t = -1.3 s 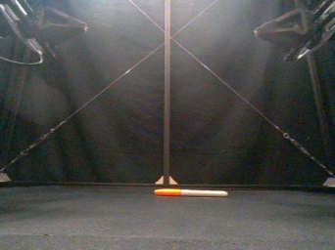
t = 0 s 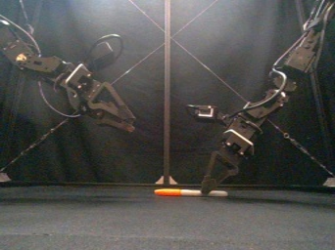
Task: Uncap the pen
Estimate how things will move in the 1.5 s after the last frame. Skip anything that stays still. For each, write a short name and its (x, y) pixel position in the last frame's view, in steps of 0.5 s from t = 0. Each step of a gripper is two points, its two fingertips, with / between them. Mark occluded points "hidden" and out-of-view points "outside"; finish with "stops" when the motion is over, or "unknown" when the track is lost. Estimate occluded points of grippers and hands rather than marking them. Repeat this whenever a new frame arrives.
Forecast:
white pen with orange cap: (191, 193) (179, 171) (169, 154) (170, 154)
robot's left gripper: (125, 117)/(123, 108) (132, 128)/(129, 123) (135, 143)/(133, 140) (136, 142)/(134, 142)
robot's right gripper: (206, 180)/(207, 180) (194, 154)/(194, 155) (186, 144)/(186, 145) (191, 143)/(191, 144)

